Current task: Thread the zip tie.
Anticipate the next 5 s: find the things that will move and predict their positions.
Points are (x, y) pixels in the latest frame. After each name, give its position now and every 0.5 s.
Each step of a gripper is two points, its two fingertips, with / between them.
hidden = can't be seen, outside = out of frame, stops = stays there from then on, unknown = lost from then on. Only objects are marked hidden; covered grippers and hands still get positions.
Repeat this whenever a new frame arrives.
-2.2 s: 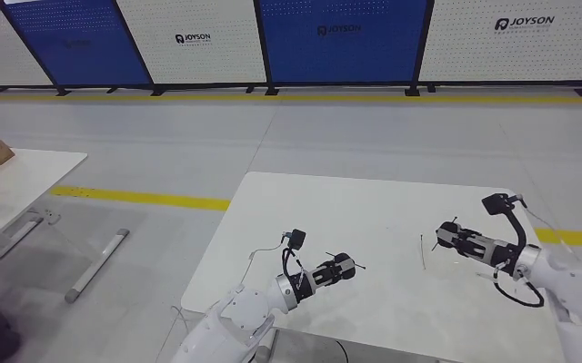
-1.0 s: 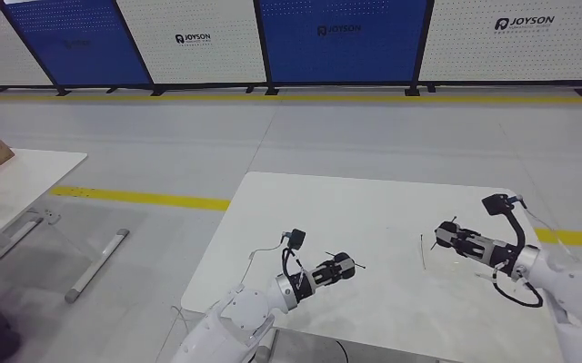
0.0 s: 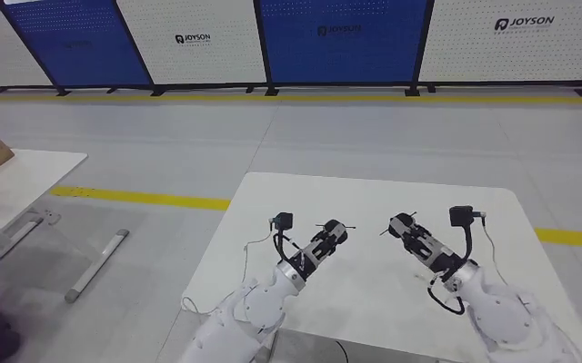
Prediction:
black zip tie: (398, 223) (394, 223) (388, 215) (385, 218) (382, 219) (381, 220) (381, 220) (377, 221) (373, 220) stops
robot's right gripper: (388, 219)/(388, 219) (384, 219)/(384, 219) (380, 211)/(380, 211) (372, 214)/(372, 214) (372, 214)/(373, 214) (372, 214)/(373, 214) (370, 217)/(371, 217) (368, 215)/(369, 215) (364, 215)/(365, 214) stops

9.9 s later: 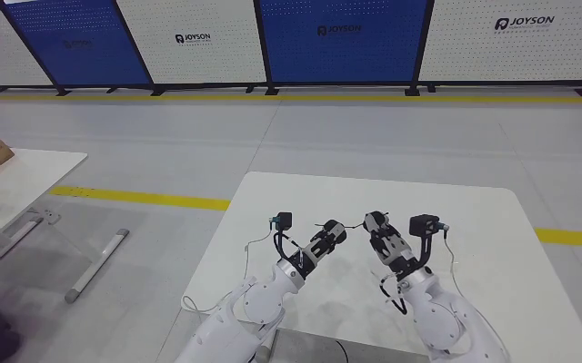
robot's right gripper: (363, 215)/(364, 215) (360, 216)/(360, 216) (356, 219)/(356, 219) (359, 219)/(360, 219) (352, 224)/(371, 220) (361, 221)/(361, 221) (354, 222)/(354, 222) (357, 222)/(358, 221) stops

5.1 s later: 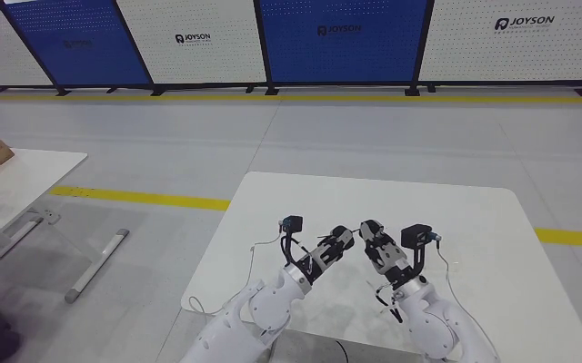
robot's left gripper: (351, 230)/(351, 230) (348, 228)/(348, 228) (347, 227)/(347, 227) (350, 229)/(351, 229) (355, 231)/(355, 231) (352, 228)/(356, 228) (334, 232)/(360, 230) (345, 231)/(359, 230) (354, 232)/(354, 232) stops
robot's right gripper: (358, 224)/(359, 224) (352, 228)/(371, 222) (351, 235)/(385, 224) (363, 224)/(366, 224) (362, 228)/(363, 228) (366, 225)/(367, 225) (374, 223)/(374, 222) (373, 225)/(373, 225) (373, 227)/(373, 227) stops

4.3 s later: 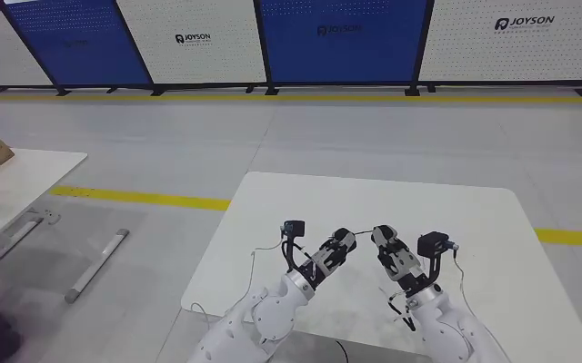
black zip tie: (338, 238) (336, 235) (333, 232) (331, 229) (331, 229) (332, 228) (336, 231) (340, 234) stops
black zip tie: (367, 231) (366, 228) (365, 224) (364, 220) (364, 219) (364, 218) (370, 223) (374, 226) (378, 230) (366, 231) (363, 229)
robot's left gripper: (353, 232)/(353, 232) (350, 231)/(351, 231) (346, 227)/(346, 227) (346, 222)/(346, 222) (343, 218)/(343, 218) (346, 220)/(346, 220) (351, 224)/(351, 224) (355, 226)/(355, 226) (358, 230)/(358, 230) (356, 230)/(356, 230) (353, 227)/(353, 227)
robot's right gripper: (371, 228)/(371, 228) (369, 228)/(370, 228) (363, 230)/(374, 226) (368, 234)/(405, 229) (359, 238)/(402, 227) (361, 235)/(406, 224) (362, 230)/(377, 225) (358, 234)/(374, 227) (355, 235)/(371, 228) (361, 230)/(362, 229) (359, 231)/(359, 231)

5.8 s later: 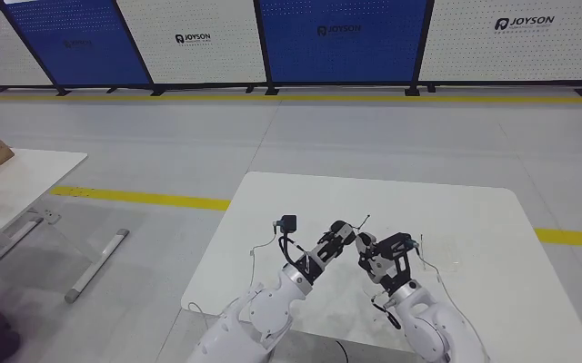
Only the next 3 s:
black zip tie: (337, 231) (337, 228) (332, 224) (327, 220) (321, 218) (313, 219) (305, 221)
black zip tie: (358, 226) (352, 225) (345, 222) (337, 218) (330, 215) (321, 216) (312, 217)
robot's left gripper: (350, 224)/(350, 223) (348, 221)/(349, 221) (347, 219)/(347, 219) (336, 212)/(336, 212) (327, 210)/(327, 210) (323, 211)/(323, 211) (311, 213)/(312, 212)
robot's right gripper: (353, 237)/(353, 237) (353, 238)/(353, 238) (352, 238)/(353, 237) (377, 224)/(402, 221) (471, 220)/(478, 231) (483, 221)/(485, 233) (483, 221)/(485, 233)

